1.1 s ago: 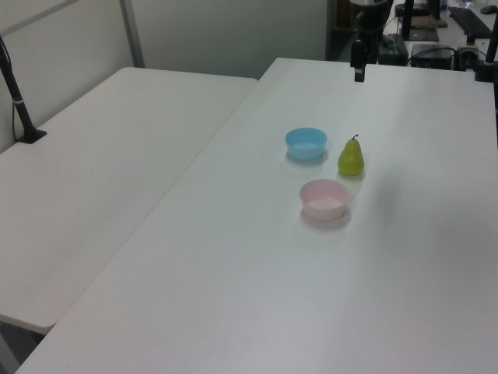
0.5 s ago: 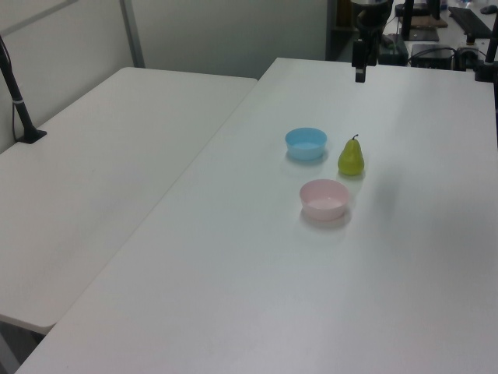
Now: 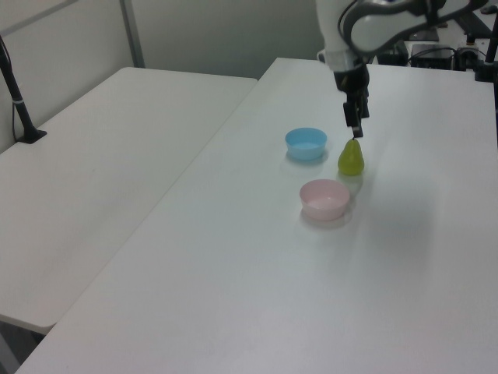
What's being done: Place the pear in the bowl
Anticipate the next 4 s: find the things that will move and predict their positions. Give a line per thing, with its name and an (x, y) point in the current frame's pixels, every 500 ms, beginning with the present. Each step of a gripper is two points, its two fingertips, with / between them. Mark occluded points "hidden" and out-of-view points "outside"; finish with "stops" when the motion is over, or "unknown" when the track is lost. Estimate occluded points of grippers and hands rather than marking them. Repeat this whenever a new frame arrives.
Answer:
green pear: (351, 157) (351, 157) (351, 158) (347, 110) (345, 80) (331, 120) (317, 173) (318, 193) (318, 193)
black robot gripper: (358, 137)/(352, 125) (352, 165)/(346, 151) (349, 174)/(346, 162) (346, 126)/(345, 115) (343, 94)/(343, 82) (330, 136)/(330, 124) (317, 190)/(316, 178) (319, 196)/(317, 184) (327, 157)/(323, 144)

